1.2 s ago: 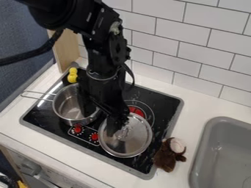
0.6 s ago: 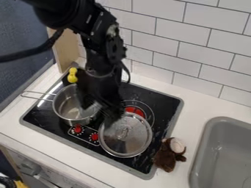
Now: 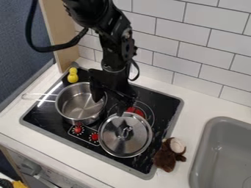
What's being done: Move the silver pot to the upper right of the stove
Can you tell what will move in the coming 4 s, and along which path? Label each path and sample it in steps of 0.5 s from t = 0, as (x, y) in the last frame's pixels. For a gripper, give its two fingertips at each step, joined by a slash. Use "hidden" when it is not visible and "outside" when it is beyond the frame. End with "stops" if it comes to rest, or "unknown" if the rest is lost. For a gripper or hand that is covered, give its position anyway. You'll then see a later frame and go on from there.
silver pot with wire handle: (80, 103) (79, 103) (81, 97) (94, 88) (121, 86) (153, 97) (162, 102) (165, 102) (168, 101)
black robot gripper: (96, 102)/(119, 116) (97, 109)/(108, 116) (97, 102)/(104, 107) (112, 93)/(118, 99) (141, 94)/(147, 99) (171, 107)/(178, 113) (177, 112)/(187, 119) (175, 109)/(193, 119) (172, 106)/(199, 119)

